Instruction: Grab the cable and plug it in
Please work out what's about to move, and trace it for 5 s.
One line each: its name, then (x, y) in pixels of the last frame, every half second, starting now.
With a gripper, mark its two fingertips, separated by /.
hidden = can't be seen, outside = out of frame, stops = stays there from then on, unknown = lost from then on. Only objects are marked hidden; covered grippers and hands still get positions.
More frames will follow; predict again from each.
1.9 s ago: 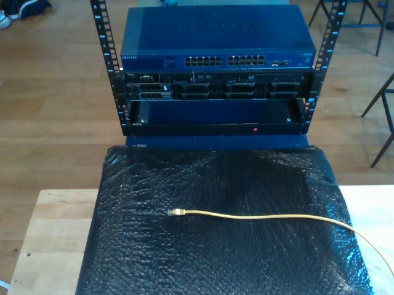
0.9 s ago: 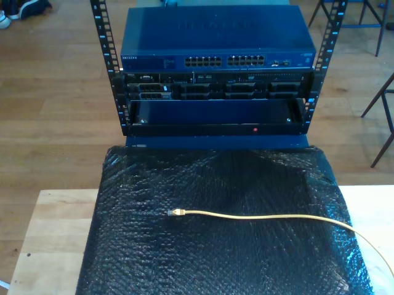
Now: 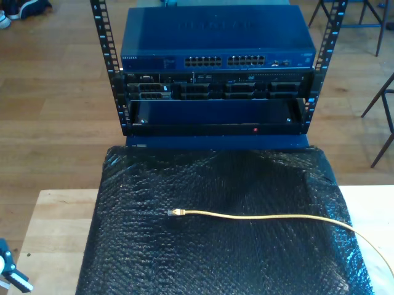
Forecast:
robot's left gripper: (22, 293)/outside (41, 274)/outside (47, 271)/outside (50, 274)/outside (50, 275)/outside (51, 275)/outside (51, 276)/outside stops
robot's right gripper: outside outside outside (371, 160)/(368, 122) (332, 154)/(330, 115) (294, 156)/(293, 117) (265, 165)/(264, 127) (245, 177)/(241, 140) (218, 196)/(213, 160) (199, 211)/(196, 176) (192, 225)/(188, 192)

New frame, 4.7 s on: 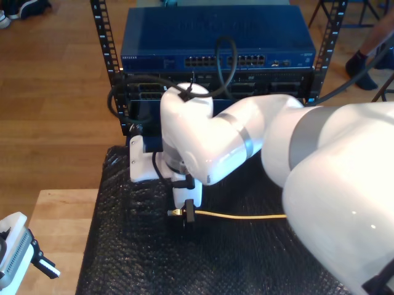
robot's right gripper: (193, 219)/(190, 186) (191, 224)/(187, 191) (191, 226)/(192, 192) (193, 230)/(193, 201) (189, 231)/(189, 205) (188, 231)/(188, 210) (189, 224)/(189, 209) (190, 223)/(189, 210) (194, 218)/(194, 209) (192, 220)/(192, 210) (192, 221)/(191, 211)

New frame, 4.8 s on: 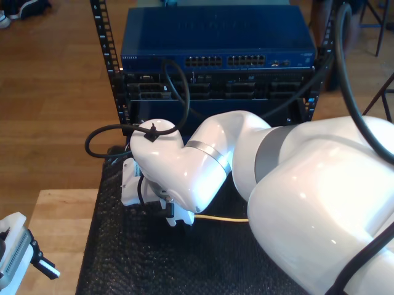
yellow ethernet cable: (287, 219) (287, 219) (287, 219) (288, 219) (289, 218) (300, 220) (310, 222) (311, 223) (310, 224) (309, 223) (309, 220)
robot's left gripper: (52, 279)/outside (52, 279)/outside (52, 279)/outside (51, 277)/outside (58, 270)/outside (106, 230)/(93, 271) (164, 195)/(155, 232) (198, 169)/(192, 204) (217, 162)/(212, 197) (223, 147)/(220, 182) (228, 143)/(225, 178)
robot's right gripper: (192, 220)/(191, 210) (192, 219)/(191, 212) (190, 218)/(190, 213) (189, 210)/(188, 206) (194, 205)/(193, 200) (239, 195)/(239, 191) (274, 190)/(274, 185) (271, 184)/(271, 180) (271, 180)/(272, 175) (270, 177)/(270, 172) (269, 170)/(269, 165)

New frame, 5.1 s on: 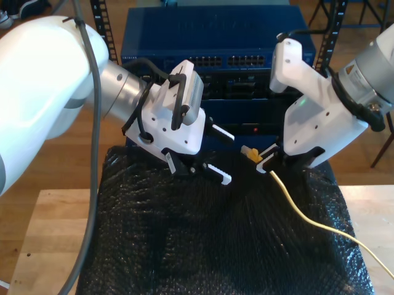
yellow ethernet cable: (308, 219) (304, 223) (302, 224) (302, 224) (302, 224) (302, 223) (302, 222) (302, 221) (305, 222) (309, 219) (311, 215)
robot's left gripper: (228, 143)/(225, 178) (229, 145)/(226, 178) (232, 149)/(228, 180) (233, 155)/(230, 179) (233, 158)/(231, 176) (233, 161)/(232, 173) (233, 165)/(232, 173) (233, 168)/(233, 173) (237, 163)/(237, 168) (238, 158)/(238, 162) (238, 151)/(238, 155)
robot's right gripper: (268, 168)/(268, 163) (259, 174)/(259, 170) (254, 175)/(254, 170) (254, 176)/(254, 171) (254, 176)/(254, 171) (254, 176)/(254, 171) (253, 176)/(253, 171) (252, 175)/(252, 172) (249, 192)/(248, 171) (272, 173)/(269, 135) (280, 160)/(272, 109)

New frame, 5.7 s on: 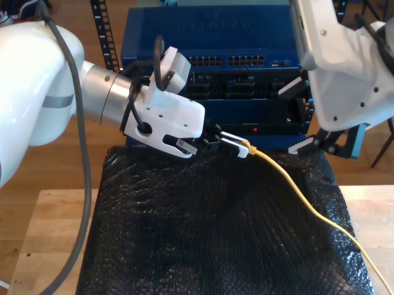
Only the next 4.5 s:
yellow ethernet cable: (314, 210) (316, 208) (318, 199) (321, 192) (323, 186) (322, 184) (320, 185) (319, 185) stops
robot's left gripper: (240, 149)/(240, 152) (240, 147)/(240, 150) (231, 139)/(230, 140) (232, 130)/(230, 131) (231, 122)/(228, 123) (229, 118)/(225, 118) (226, 121)/(223, 121) (225, 119)/(222, 119) (223, 114)/(219, 114) (223, 115)/(219, 115)
robot's right gripper: (300, 150)/(290, 97) (309, 139)/(300, 86) (317, 146)/(305, 83) (284, 152)/(272, 87) (277, 141)/(270, 74) (263, 132)/(256, 63) (265, 135)/(259, 67) (260, 139)/(255, 72) (259, 137)/(254, 77) (253, 139)/(247, 80)

